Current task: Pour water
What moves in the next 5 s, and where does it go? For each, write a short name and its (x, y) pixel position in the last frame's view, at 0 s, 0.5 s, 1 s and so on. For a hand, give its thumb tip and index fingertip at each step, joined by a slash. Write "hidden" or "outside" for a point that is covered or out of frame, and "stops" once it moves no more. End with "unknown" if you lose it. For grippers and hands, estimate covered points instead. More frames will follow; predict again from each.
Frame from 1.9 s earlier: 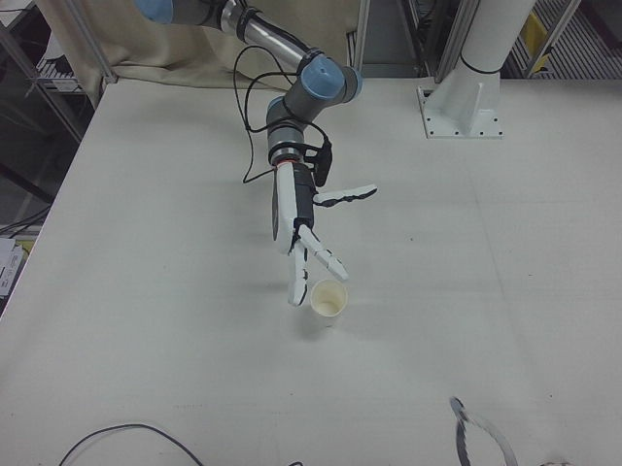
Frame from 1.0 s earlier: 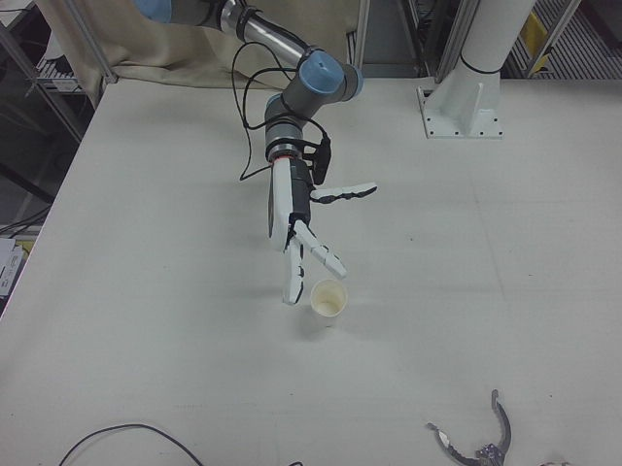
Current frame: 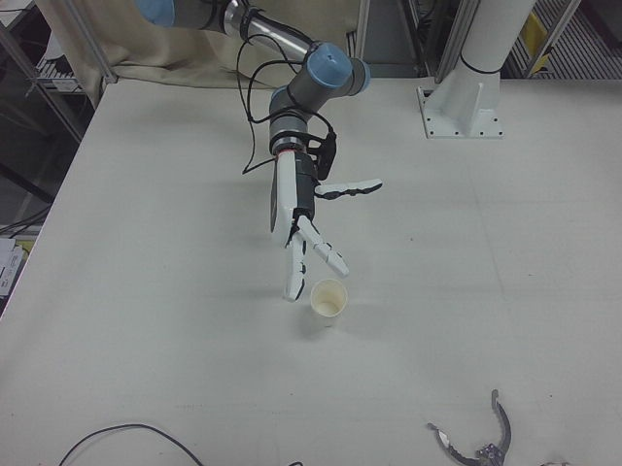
left robot hand: (380, 183)/(346, 274) (361, 174)/(311, 264) (343, 165)/(276, 255) (327, 158)/(249, 248) (322, 159)/(248, 253) (327, 160)/(260, 255) (340, 160)/(281, 255) (349, 152)/(292, 246) (356, 142)/(301, 235) (361, 134)/(307, 226) (358, 137)/(304, 228)

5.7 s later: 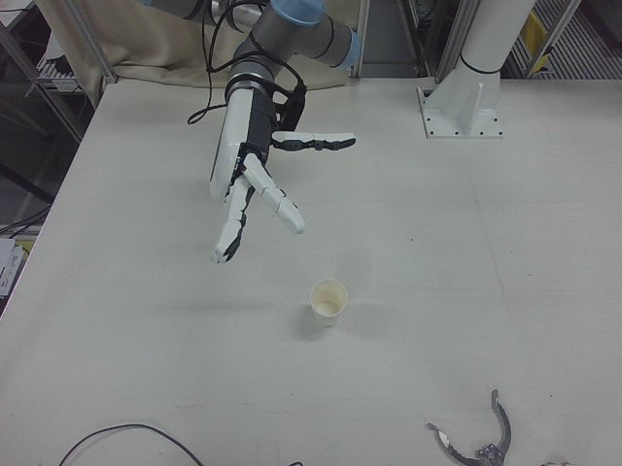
left robot hand: (354, 140)/(299, 231) (338, 171)/(280, 264) (324, 201)/(263, 295) (316, 225)/(260, 317) (308, 249)/(257, 338) (324, 256)/(286, 337) (335, 261)/(302, 339) (343, 265)/(314, 340) (348, 269)/(320, 341) (351, 270)/(325, 340) (354, 269)/(330, 338)

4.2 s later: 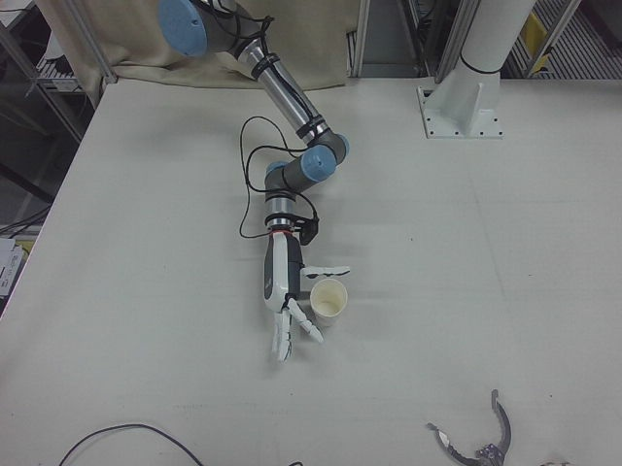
white paper cup: (328, 302) (328, 302) (328, 302) (330, 299) (331, 297) (338, 291) (352, 282) (365, 272) (378, 254) (389, 222) (370, 204)
brown paper cup: hidden hidden hidden hidden hidden hidden hidden hidden hidden (618, 248) (606, 222)
left robot hand: (349, 270)/(322, 341) (352, 269)/(327, 339) (355, 269)/(332, 338) (357, 270)/(335, 328) (359, 271)/(338, 317) (365, 269)/(345, 308) (378, 262)/(359, 300) (391, 256)/(372, 293) (401, 239)/(386, 279) (407, 207)/(398, 255) (387, 188)/(376, 242)

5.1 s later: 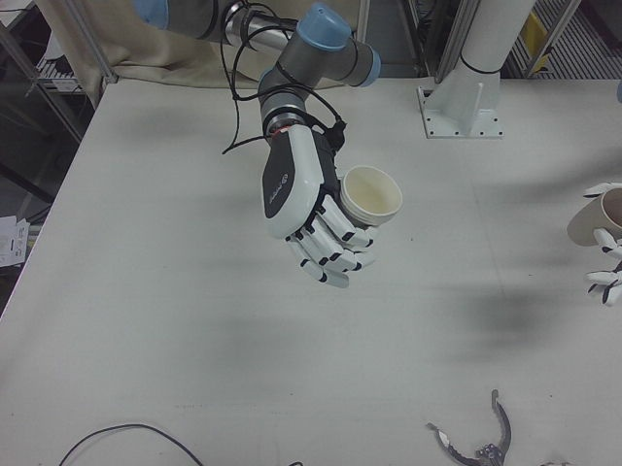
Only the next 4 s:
white paper cup: (365, 202) (407, 187) (448, 172) (476, 182) (497, 201) (487, 191) (423, 215) (334, 253) (278, 278)
brown paper cup: (603, 217) (565, 213) (528, 209) (520, 212) (527, 218) (565, 220) hidden hidden hidden
left robot hand: (382, 185)/(370, 241) (440, 166)/(437, 213) (497, 147)/(504, 186) (523, 157)/(540, 191) (534, 179)/(561, 209) (528, 169)/(556, 202) (461, 194)/(475, 232) (365, 235)/(357, 278) (305, 260)/(283, 308)
right robot hand: (585, 193)/(598, 232) (551, 189)/(555, 227) (518, 184)/(512, 222) (512, 187)/(503, 225) (521, 193)/(512, 231) (545, 193)/(548, 230) outside outside outside

